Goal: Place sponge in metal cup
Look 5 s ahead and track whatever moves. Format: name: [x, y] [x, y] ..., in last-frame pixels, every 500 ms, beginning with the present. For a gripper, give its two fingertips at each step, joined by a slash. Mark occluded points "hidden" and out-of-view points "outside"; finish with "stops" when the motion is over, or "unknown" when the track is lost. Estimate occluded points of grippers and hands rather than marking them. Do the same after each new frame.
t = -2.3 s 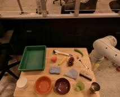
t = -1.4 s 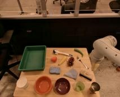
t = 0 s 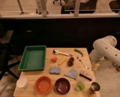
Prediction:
robot's right gripper: [93, 70]/[89, 57] [92, 70]/[89, 57] [84, 68]/[81, 56] [78, 68]/[75, 56] [73, 71]/[70, 60] [73, 72]/[70, 60] [72, 72]/[70, 60] [69, 73]/[66, 61] [66, 73]/[62, 62] [64, 76]/[61, 65] [64, 76]/[60, 65]

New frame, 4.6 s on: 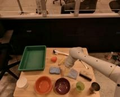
blue sponge: [55, 70] [55, 70] [55, 70] [55, 70] [55, 70] [55, 70] [55, 70] [55, 71] [56, 70] [57, 68] [61, 66]
robot's right gripper: [64, 76]/[61, 65] [64, 76]/[60, 65] [61, 76]/[58, 65] [59, 76]/[57, 64] [59, 76]/[57, 65] [58, 77]/[57, 66] [58, 75]/[57, 69] [58, 72]/[58, 71] [58, 71]/[58, 70] [60, 68]/[60, 67] [63, 66]/[63, 66]

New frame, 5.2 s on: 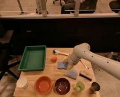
blue sponge: [63, 65] [70, 67] [75, 68] [79, 70] [81, 71] [84, 73] [87, 76] [90, 79] [93, 82] [94, 83] [96, 84]
robot's right gripper: [66, 66]/[66, 65] [72, 67]/[72, 66] [81, 70]/[81, 69] [81, 70]/[81, 69] [81, 71]/[81, 70] [85, 73]/[85, 72] [91, 77]/[90, 76] [94, 80]/[93, 79] [97, 83]/[97, 82] [99, 84]/[98, 83] [100, 86]/[100, 85]

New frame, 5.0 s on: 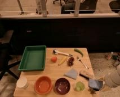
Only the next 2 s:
robot's right gripper: [100, 86]/[100, 85] [100, 86]/[99, 85] [100, 87]/[99, 85] [100, 87]/[99, 85] [100, 89]/[99, 83]

